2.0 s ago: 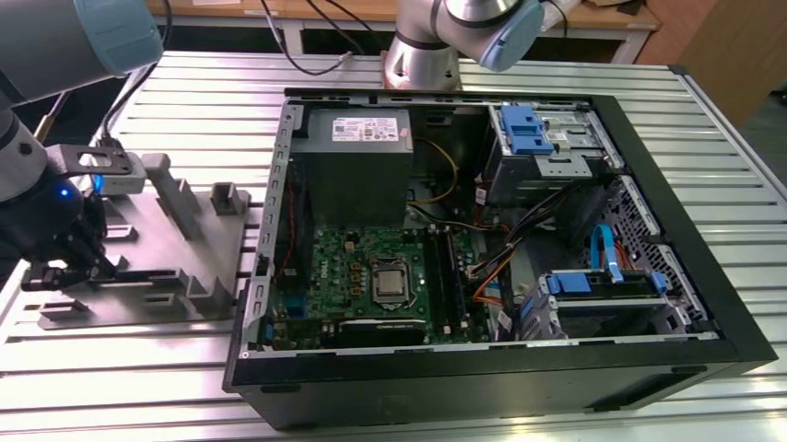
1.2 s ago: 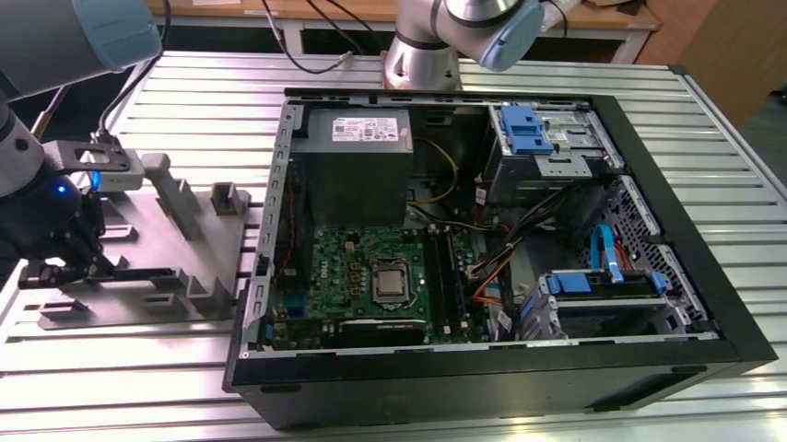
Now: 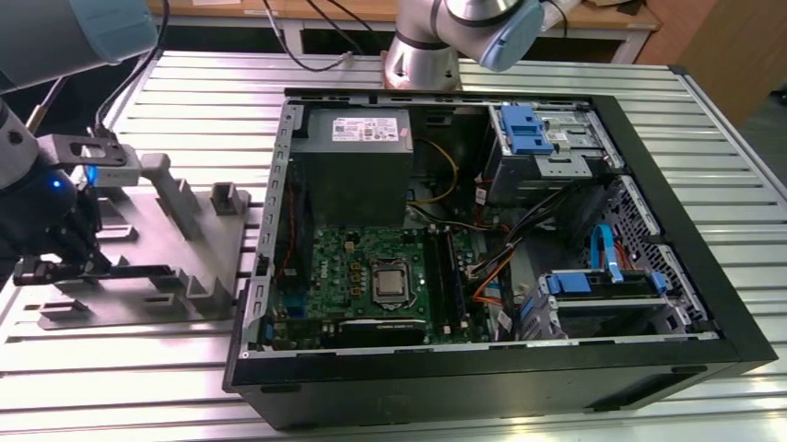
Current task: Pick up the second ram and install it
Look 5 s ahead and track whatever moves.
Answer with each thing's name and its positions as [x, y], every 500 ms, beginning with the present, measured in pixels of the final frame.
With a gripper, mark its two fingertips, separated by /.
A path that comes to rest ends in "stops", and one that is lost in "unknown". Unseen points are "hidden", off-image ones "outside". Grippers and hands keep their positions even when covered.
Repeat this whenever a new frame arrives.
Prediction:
RAM stick: [111, 273] [107, 267] [103, 262] [97, 255] [91, 247] [83, 238] [75, 228] [66, 217] [57, 207] [47, 197] [36, 186]
gripper: [108, 277]/[108, 279] [103, 273]/[103, 274] [97, 267]/[97, 268] [90, 261]/[90, 262] [81, 253]/[81, 254] [74, 245]/[73, 246] [65, 236]/[64, 237] [55, 226]/[54, 228] [44, 216]/[43, 217] [34, 206]/[33, 207] [24, 196]/[23, 197]

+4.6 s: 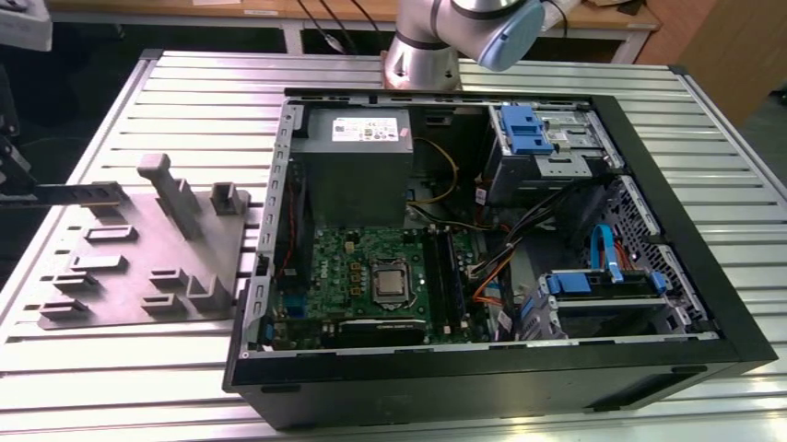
RAM stick: [45, 195] [34, 184] [23, 173] [15, 165] [17, 162] [25, 163] [33, 163] [40, 163] [52, 163] [77, 163] [102, 163]
gripper: [32, 204]/[31, 205] [21, 193]/[21, 195] [9, 182]/[8, 183] outside outside outside [5, 172]/[4, 173] [21, 172]/[21, 173] [43, 172]/[42, 173] [67, 172]/[66, 173] [95, 171]/[94, 173]

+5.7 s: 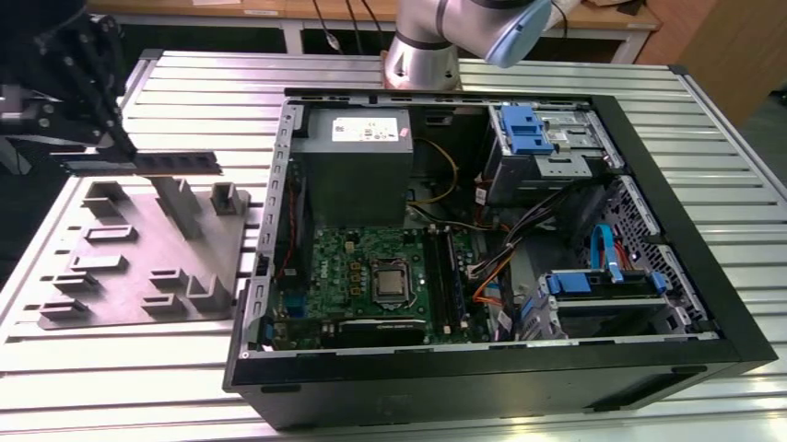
RAM stick: [136, 163] [162, 165] [189, 165] [214, 166] [239, 166] [263, 166] [288, 166] [313, 167] [337, 167] [357, 169] [375, 172]
gripper: [129, 171]/[129, 173] [154, 171]/[154, 173] [179, 172]/[179, 173] [205, 172]/[204, 173] [229, 172]/[229, 173] [255, 172]/[254, 173] [280, 172]/[280, 173] [305, 172]/[305, 173] [328, 173]/[328, 174] [352, 173]/[352, 175] [374, 174]/[374, 175]

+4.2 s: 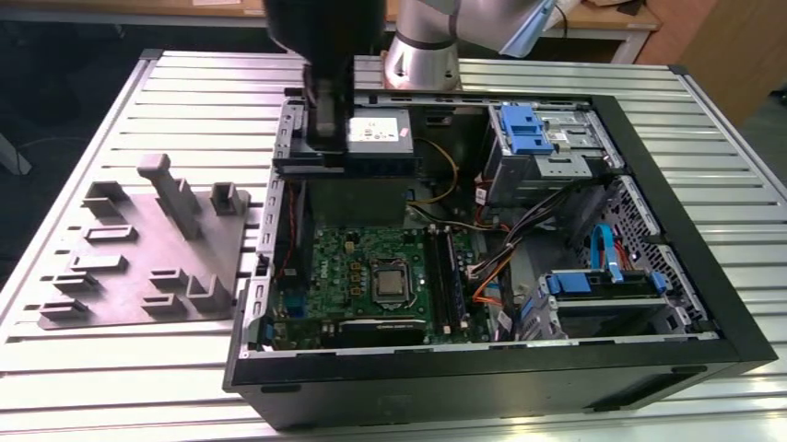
RAM stick: [347, 167] [364, 170] [382, 173] [400, 176] [403, 183] [402, 190] [401, 197] [401, 204] [401, 211] [400, 217] [399, 223]
gripper: [338, 173]/[338, 174] [361, 174]/[361, 175] [381, 175]/[381, 176] [393, 180]/[393, 181] [394, 186]/[394, 187] [394, 193]/[394, 194] [393, 200]/[393, 201] [393, 208]/[393, 209] [393, 214]/[393, 216] [393, 221]/[393, 222] [392, 227]/[393, 228]

